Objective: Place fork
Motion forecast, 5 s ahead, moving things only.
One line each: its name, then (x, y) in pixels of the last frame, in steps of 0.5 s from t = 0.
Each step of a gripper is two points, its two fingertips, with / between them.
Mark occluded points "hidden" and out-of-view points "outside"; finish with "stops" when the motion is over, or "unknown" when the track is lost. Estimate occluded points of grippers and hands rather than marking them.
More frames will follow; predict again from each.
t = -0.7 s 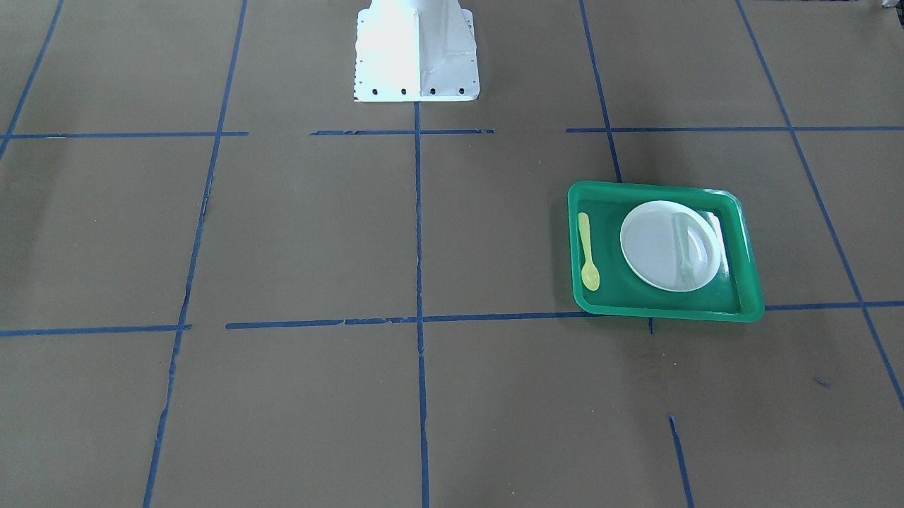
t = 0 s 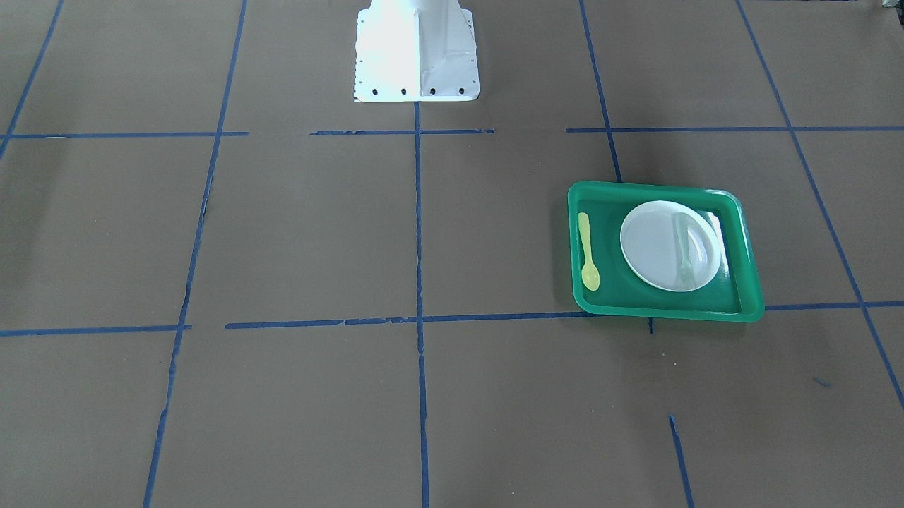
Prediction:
pale green plastic fork: (684, 247) (684, 247) (684, 247) (684, 247) (684, 247) (684, 247) (686, 247) (687, 247) (678, 246) (685, 249) (714, 259)
black robot gripper: outside outside (790, 217)/(846, 223) (756, 219)/(809, 225) (713, 222)/(763, 228) (671, 225)/(716, 231) (660, 227)/(702, 232) (665, 231)/(693, 235) (664, 228)/(683, 231) (675, 228)/(689, 231) (702, 233)/(717, 236)

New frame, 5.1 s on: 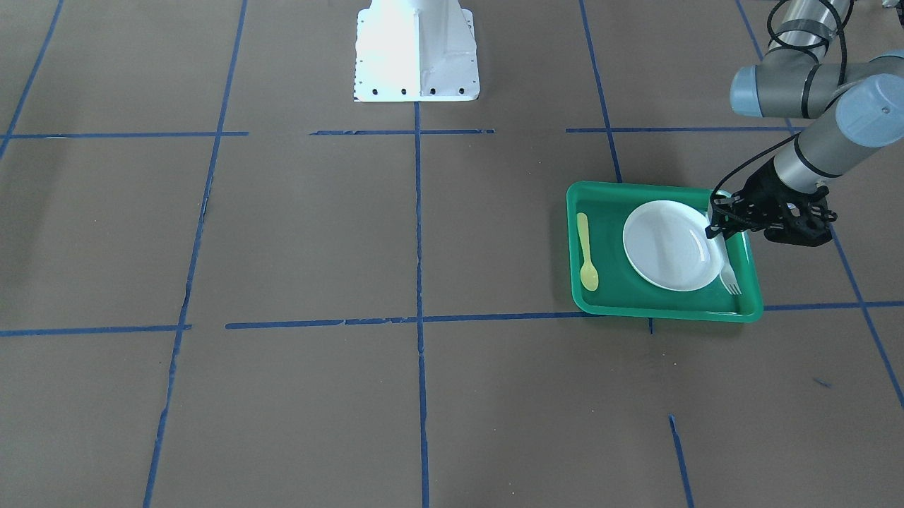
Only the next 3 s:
black robot gripper: (709, 234)/(723, 237) (720, 237)/(734, 239) (726, 238)/(743, 240) (729, 238)/(759, 241) (762, 238)/(809, 239) (828, 232)/(881, 231) outside

